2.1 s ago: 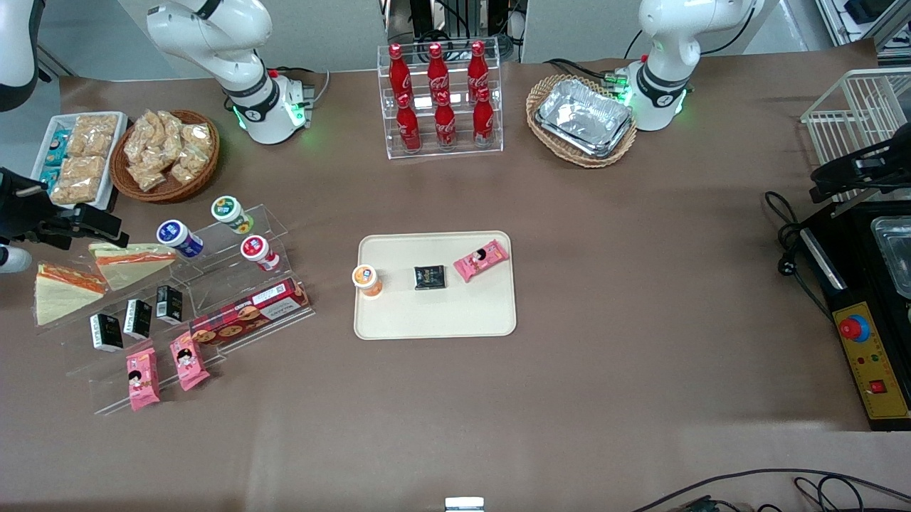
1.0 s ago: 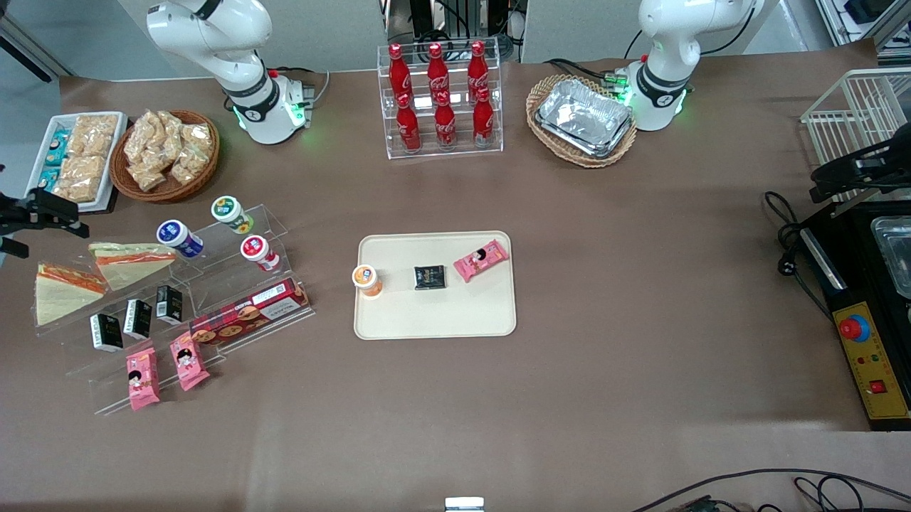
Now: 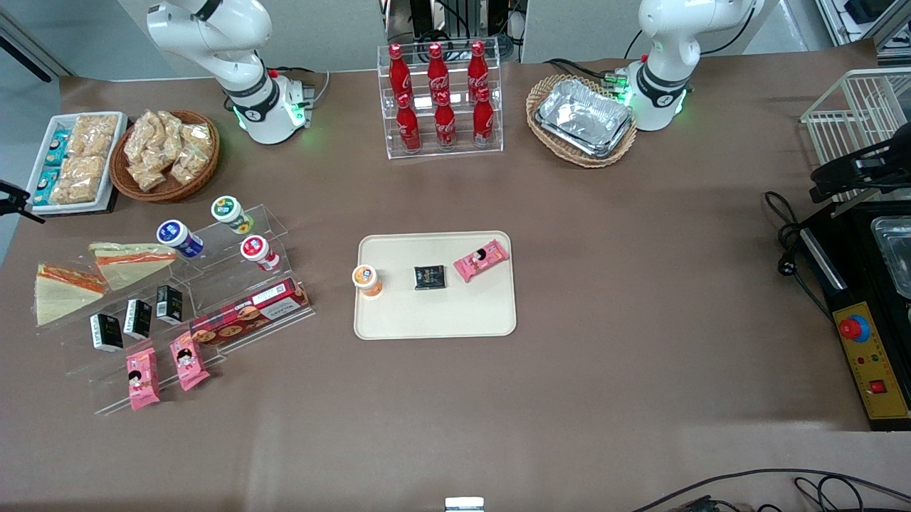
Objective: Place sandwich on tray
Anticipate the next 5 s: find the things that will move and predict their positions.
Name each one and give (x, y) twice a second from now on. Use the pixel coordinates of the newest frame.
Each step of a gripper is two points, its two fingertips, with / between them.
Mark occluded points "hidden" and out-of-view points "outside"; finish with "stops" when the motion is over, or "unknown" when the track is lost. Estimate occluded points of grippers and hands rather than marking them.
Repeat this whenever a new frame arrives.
wrapped triangular sandwich: (66, 292) (66, 292) (66, 292) (66, 292) (66, 292) (66, 292) (66, 292) (66, 292) (60, 294) (48, 298) (22, 290)
gripper: outside/(41, 222) outside/(22, 229) (6, 287)/(17, 239) (4, 286)/(11, 240) (21, 293)/(25, 249) (26, 289)/(28, 248) (40, 292)/(43, 252) (51, 294)/(54, 256) (63, 289)/(64, 268) (50, 290)/(51, 278) (4, 282)/(7, 274)

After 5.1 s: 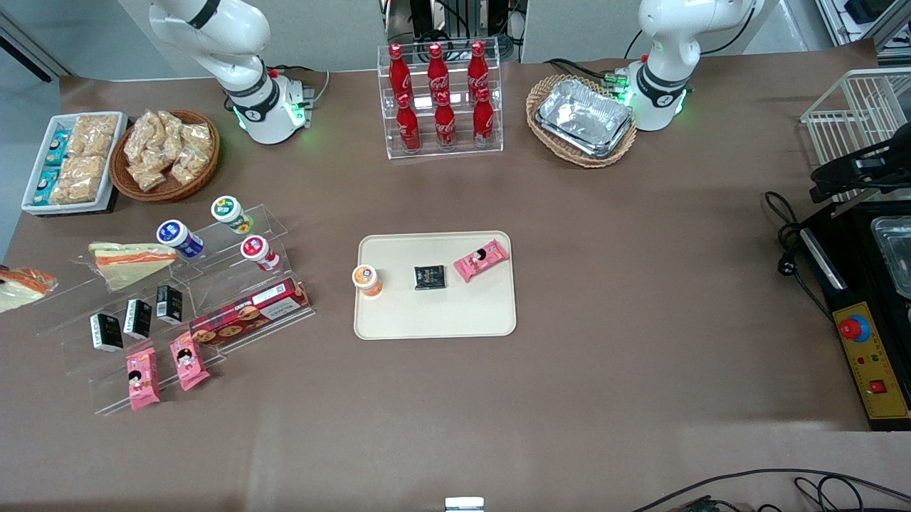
wrapped triangular sandwich: (18, 289) (62, 291) (161, 288) (276, 282) (343, 286) (383, 296) (422, 306) (434, 309) stops
gripper: (0, 281)/(3, 272) (48, 283)/(51, 274) (156, 285)/(159, 275) (278, 268)/(281, 259) (357, 290)/(360, 281) (412, 306)/(415, 298) (439, 309)/(441, 302) (442, 315)/(448, 295) (437, 326)/(449, 289) (433, 316)/(446, 277) (371, 305)/(397, 263)

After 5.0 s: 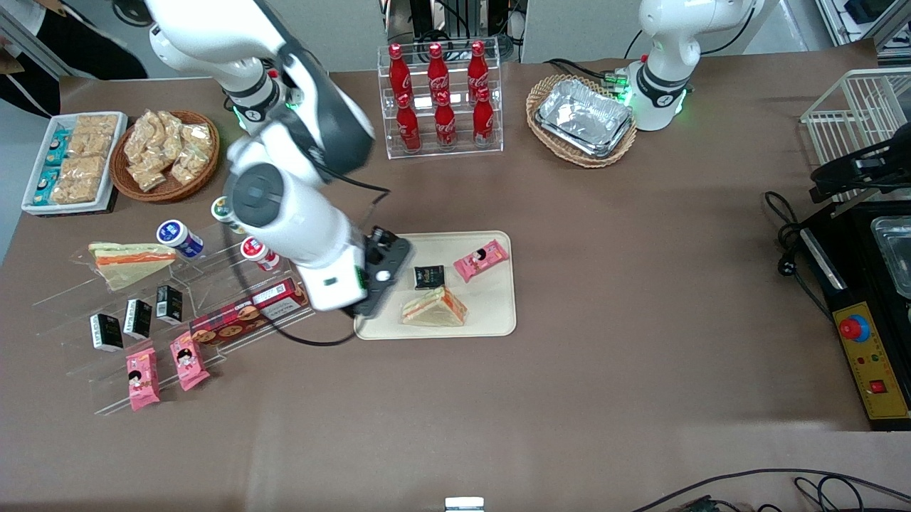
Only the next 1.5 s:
gripper: (372, 305)/(398, 263) (328, 280)/(374, 252) (259, 225)/(312, 213) (160, 235)/(211, 229)

